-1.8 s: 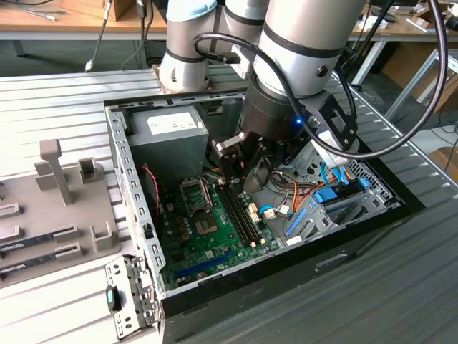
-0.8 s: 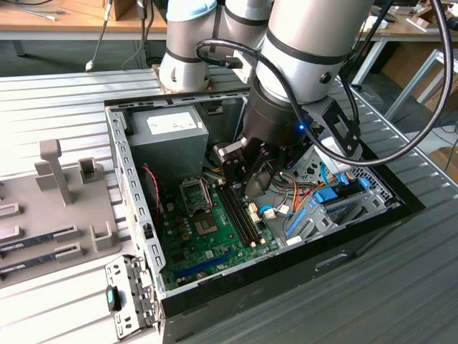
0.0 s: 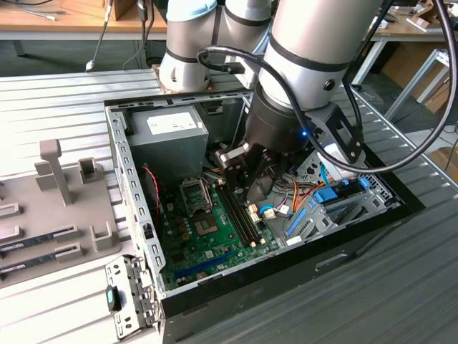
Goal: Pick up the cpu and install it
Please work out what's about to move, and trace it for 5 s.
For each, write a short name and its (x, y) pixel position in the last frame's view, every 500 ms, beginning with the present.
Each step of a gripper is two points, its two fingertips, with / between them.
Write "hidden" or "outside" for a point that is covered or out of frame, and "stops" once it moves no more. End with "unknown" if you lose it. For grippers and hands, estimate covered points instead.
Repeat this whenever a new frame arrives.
small square CPU chip: (250, 200) (251, 203) (252, 205) (253, 207) (254, 209) (255, 211) (255, 214) (256, 216) (257, 218) (257, 220) (258, 222)
gripper: (263, 189)/(241, 196) (264, 191)/(242, 198) (265, 193)/(243, 200) (266, 196)/(243, 203) (266, 197)/(244, 204) (267, 200)/(245, 207) (268, 202)/(246, 209) (269, 204)/(247, 211) (269, 206)/(247, 213) (270, 208)/(248, 215) (271, 210)/(249, 218)

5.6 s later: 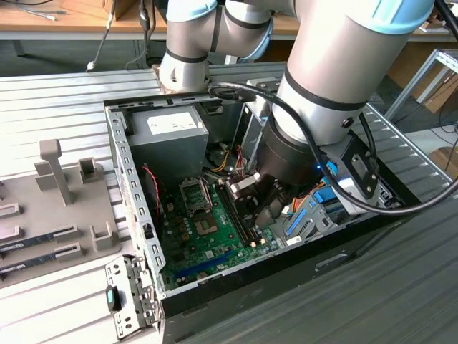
small square CPU chip: (259, 225) (260, 227) (261, 229) (261, 230) (262, 232) (262, 232) (259, 229) (255, 224) (251, 219) (248, 214) (246, 214)
gripper: (272, 212)/(250, 220) (272, 214)/(250, 222) (273, 216)/(251, 224) (274, 218)/(252, 226) (274, 220)/(252, 228) (274, 222)/(252, 230) (272, 218)/(250, 226) (266, 208)/(244, 216) (262, 204)/(241, 211) stops

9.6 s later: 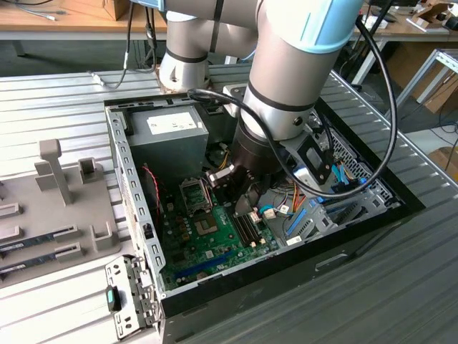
small square CPU chip: (238, 213) (237, 212) (236, 212) (235, 213) (234, 214) (233, 215) (233, 216) (231, 216) (229, 217) stops
gripper: (251, 202)/(231, 209) (250, 201)/(229, 207) (249, 201)/(229, 207) (248, 202)/(228, 208) (248, 203)/(228, 209) (248, 203)/(228, 209) (245, 204)/(226, 211) (242, 206)/(222, 212) (240, 207)/(220, 213) stops

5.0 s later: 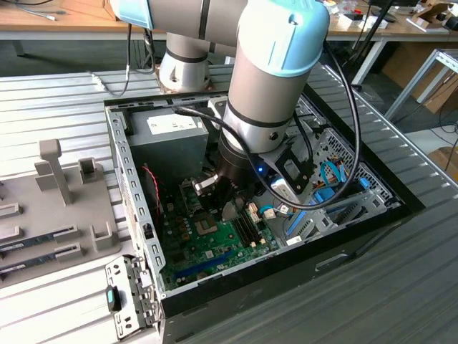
small square CPU chip: (225, 218) (225, 219) (224, 220) (223, 221) (223, 223) (222, 224) (222, 225) (222, 226) (221, 226) (219, 228) (217, 228)
gripper: (238, 209)/(218, 215) (237, 209)/(217, 216) (236, 210)/(217, 217) (236, 212)/(216, 218) (235, 213)/(216, 219) (235, 214)/(215, 221) (234, 215)/(215, 221) (234, 216)/(215, 222) (234, 217)/(214, 223) (232, 220)/(213, 226) (229, 218)/(211, 224)

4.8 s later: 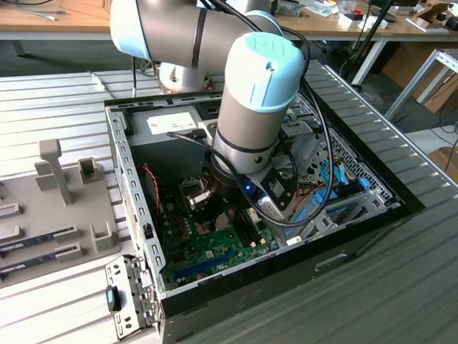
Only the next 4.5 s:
small square CPU chip: (218, 229) (215, 227) (212, 226) (211, 226) (210, 226) (209, 226) (207, 226) stops
gripper: (231, 220)/(212, 226) (227, 218)/(208, 224) (224, 217)/(205, 223) (223, 215)/(204, 221) (223, 215)/(204, 222) (223, 216)/(204, 222) (222, 216)/(203, 222) (216, 214)/(197, 220) (216, 216)/(197, 222) (216, 219)/(197, 224)

